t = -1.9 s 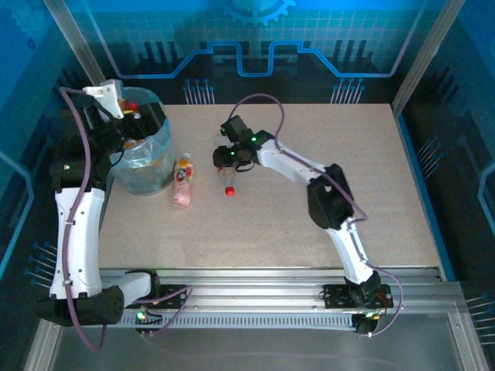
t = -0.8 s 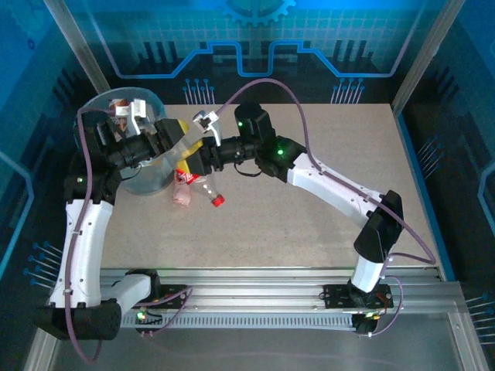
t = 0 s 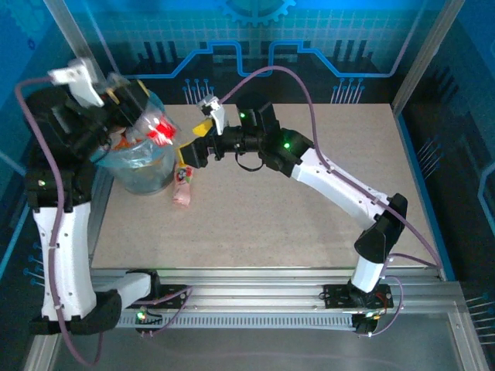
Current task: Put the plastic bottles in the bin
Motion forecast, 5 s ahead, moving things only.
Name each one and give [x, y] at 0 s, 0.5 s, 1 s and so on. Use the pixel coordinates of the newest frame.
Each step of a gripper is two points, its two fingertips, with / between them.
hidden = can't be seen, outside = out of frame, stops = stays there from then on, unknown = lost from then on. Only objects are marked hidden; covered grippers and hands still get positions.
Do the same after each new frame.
clear cola bottle with red label: [147, 118] [88, 98] [75, 105] [86, 107] [94, 110] [92, 109] [92, 109] [94, 110] [98, 110] [103, 111] [108, 113]
robot's left gripper: [124, 88]/[141, 83] [46, 71]/[67, 62] [23, 72]/[43, 63] [47, 86]/[72, 78] [25, 64]/[55, 53] [44, 77]/[69, 63] [49, 98]/[72, 80] [70, 101]/[85, 87] [77, 96]/[89, 89] [89, 96]/[102, 94] [99, 99]/[112, 99]
robot's right gripper: [178, 151]/[194, 133] [188, 154]/[207, 138] [184, 159]/[201, 143] [184, 161]/[200, 146] [183, 163]/[200, 147] [181, 167]/[197, 152] [178, 174]/[194, 160] [179, 178]/[194, 165] stops

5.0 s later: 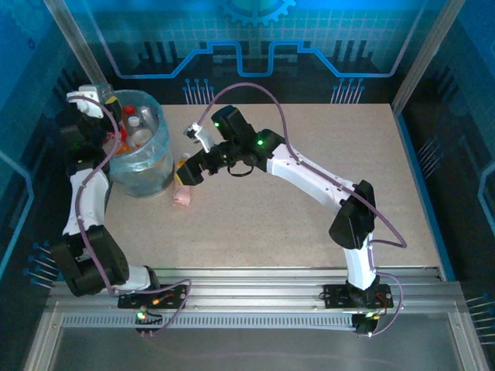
clear cola bottle with red label: [108, 113] [111, 115] [114, 117] [116, 117] [116, 117] [118, 116] [120, 116] [116, 108] [88, 86] [97, 102] [114, 112]
robot's left gripper: [99, 100]/[112, 100] [105, 108]/[118, 108] [106, 108]/[119, 108] [94, 120]/[124, 117] [74, 97]/[102, 86] [91, 101]/[117, 92] [111, 113]/[137, 107] [108, 95]/[120, 94] [66, 58]/[85, 58] [89, 88]/[105, 87] [91, 102]/[120, 99]
robot's right gripper: [177, 179]/[192, 166] [176, 182]/[191, 170] [174, 185]/[189, 173] [173, 186]/[188, 174] [174, 188]/[189, 175] [174, 188]/[189, 175] [174, 188]/[190, 176] stops

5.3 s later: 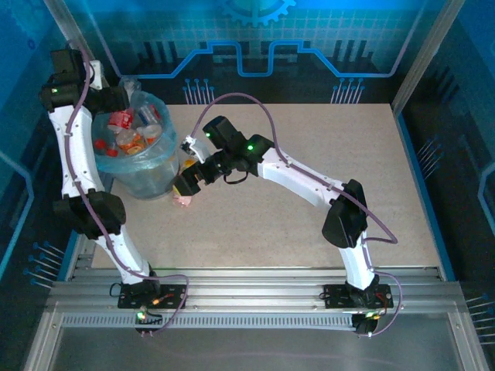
pink bottle with white cap: [186, 181] [186, 181] [186, 181] [186, 181] [186, 181] [186, 181] [185, 181] [193, 181] [207, 166] [204, 134] [192, 137]
robot's left gripper: [94, 105]/[121, 101] [117, 114]/[137, 113] [117, 103]/[134, 107] [112, 108]/[132, 116] [107, 104]/[134, 113] [82, 103]/[116, 101] [103, 142]/[132, 135] [102, 140]/[133, 134] [114, 123]/[142, 118] [178, 132]/[197, 130] [190, 136]/[205, 133]
robot's right gripper: [176, 191]/[192, 179] [176, 191]/[192, 179] [176, 191]/[192, 179] [177, 192]/[192, 180] [177, 193]/[192, 181] [181, 185]/[206, 177] [169, 189]/[194, 182] [184, 198]/[203, 193] [205, 188]/[220, 185] [201, 163]/[213, 157] [191, 167]/[202, 159]

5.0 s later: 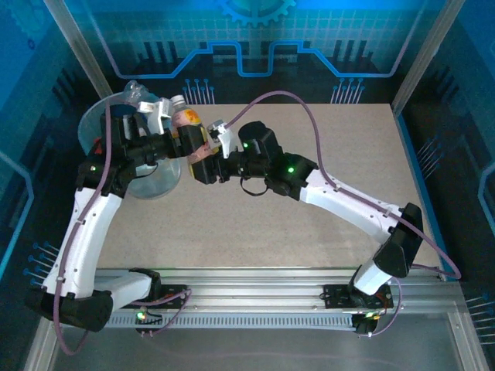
pink bottle with white cap: [192, 137] [177, 124] [84, 107] [84, 120] [94, 126] [96, 131] [96, 131] [97, 129] [102, 132] stops
robot's left gripper: [191, 136]/[205, 133] [174, 123]/[186, 119] [79, 110]/[88, 97] [81, 128]/[95, 111] [89, 132]/[100, 121] [93, 140]/[109, 128] [83, 133]/[103, 119] [78, 117]/[90, 109] [104, 121]/[114, 116] [107, 122]/[116, 117] [108, 117]/[118, 113]
robot's right gripper: [191, 167]/[202, 159] [185, 164]/[206, 148] [204, 154]/[227, 140] [204, 156]/[227, 142] [201, 160]/[223, 148] [198, 164]/[219, 152] [197, 166]/[218, 154] [197, 167]/[218, 155] [197, 168]/[219, 157] stops

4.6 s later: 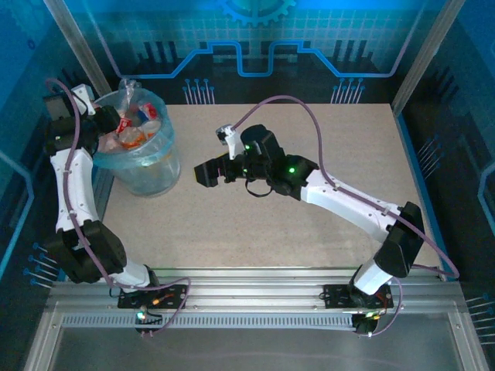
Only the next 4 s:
clear cola bottle with red label: [124, 113] [124, 112] [123, 112] [122, 112] [122, 111] [122, 111] [122, 111] [121, 108] [118, 104]
pink bottle with white cap: [103, 131] [102, 130] [99, 129] [97, 128] [96, 128] [96, 128] [96, 128] [95, 124] [93, 120]
robot's left gripper: [108, 121]/[117, 117] [107, 116]/[119, 111] [99, 113]/[116, 104] [143, 155]/[164, 159] [196, 190]/[213, 199] [144, 195]/[165, 192] [158, 189]/[178, 189] [165, 178]/[187, 180] [160, 173]/[186, 172]
robot's right gripper: [196, 171]/[218, 160] [193, 168]/[215, 158] [196, 166]/[219, 156] [275, 143]/[304, 136] [330, 174]/[360, 174] [317, 181]/[343, 176] [316, 180]/[341, 174] [318, 174]/[343, 169] [318, 174]/[344, 170]

